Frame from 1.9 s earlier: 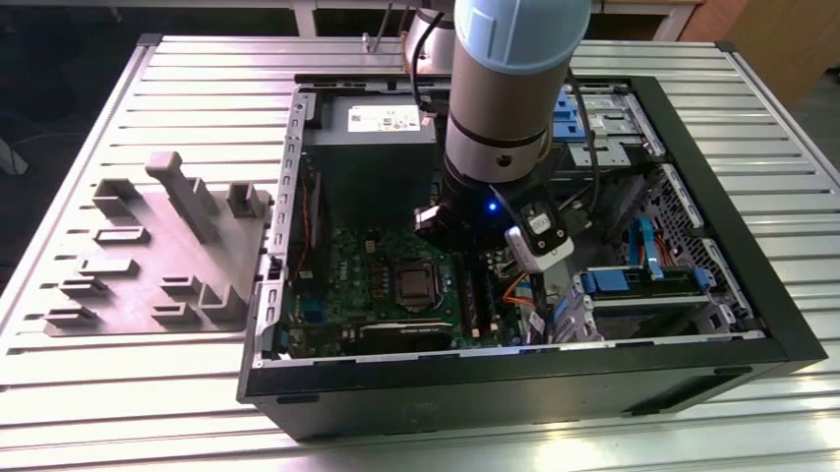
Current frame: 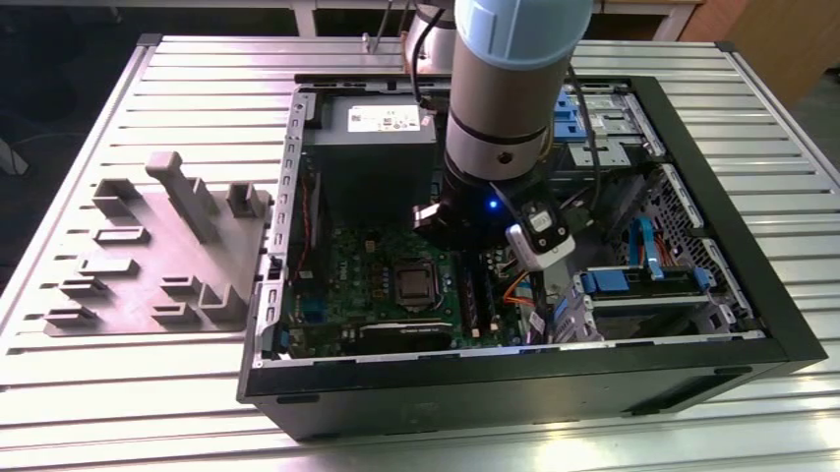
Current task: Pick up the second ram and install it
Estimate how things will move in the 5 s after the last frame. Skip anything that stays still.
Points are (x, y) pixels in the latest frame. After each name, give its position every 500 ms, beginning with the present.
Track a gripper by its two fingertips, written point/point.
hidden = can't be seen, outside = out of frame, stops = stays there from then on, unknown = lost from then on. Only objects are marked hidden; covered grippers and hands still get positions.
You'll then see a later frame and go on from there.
gripper: (469, 280)/(462, 281) (471, 273)/(463, 273) (472, 267)/(464, 267) (472, 266)/(464, 267) (472, 266)/(464, 267) (472, 266)/(465, 266) (469, 266)/(468, 266) (469, 266)/(469, 266) stops

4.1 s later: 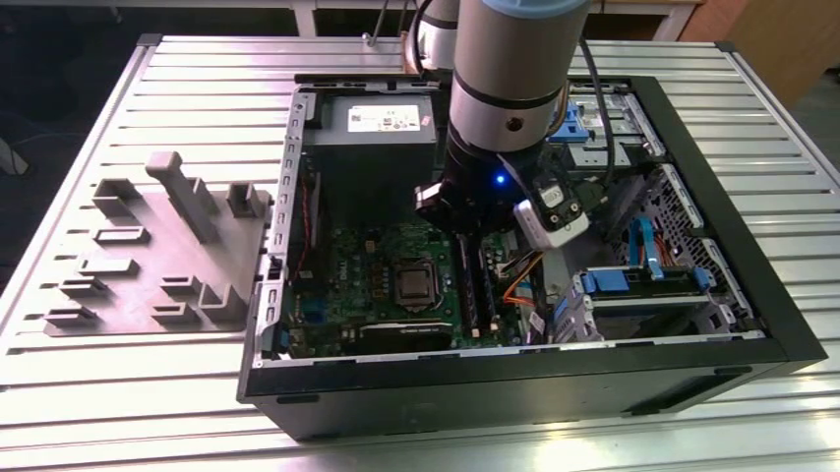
gripper: (469, 265)/(469, 265) (468, 263)/(468, 263) (467, 258)/(467, 258) (467, 254)/(466, 254) (466, 250)/(466, 250) stops

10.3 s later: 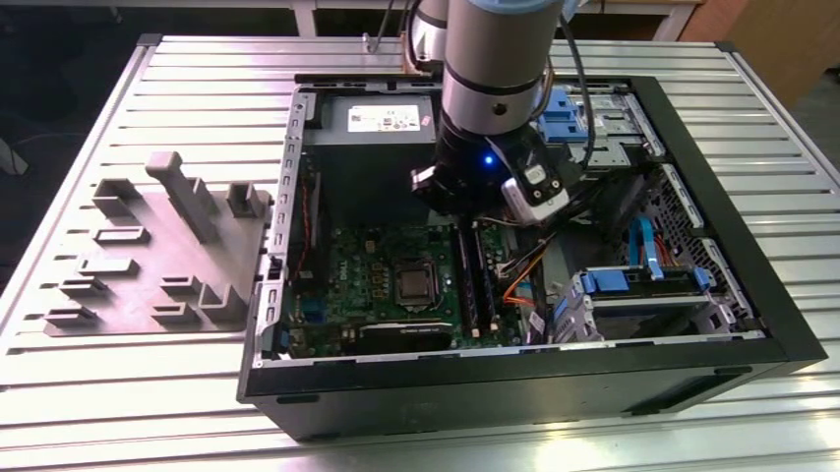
gripper: (461, 244)/(461, 244) (463, 252)/(462, 252) (464, 261)/(464, 261) (465, 270)/(465, 270) (467, 280)/(467, 280) (468, 288)/(468, 288) (469, 293)/(469, 293) stops

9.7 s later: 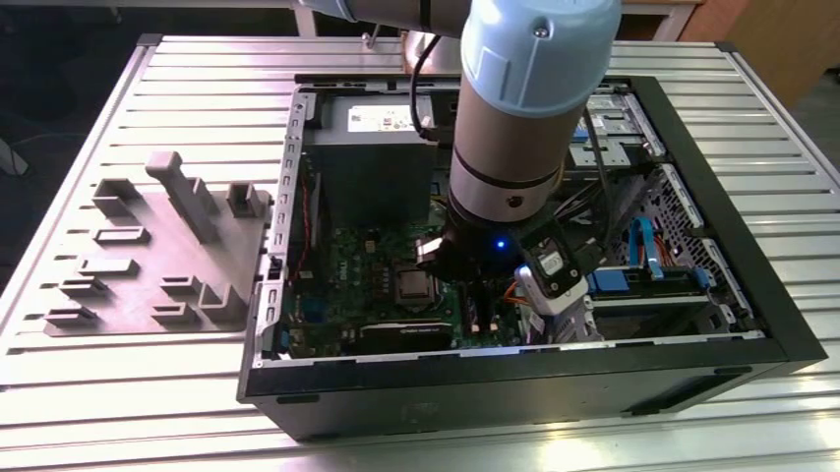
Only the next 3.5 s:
gripper: (469, 309)/(469, 309) (469, 309)/(469, 309) (469, 309)/(469, 309) (469, 308)/(469, 308) (471, 302)/(471, 302) (471, 300)/(471, 300) (471, 297)/(471, 297) (469, 288)/(469, 288)

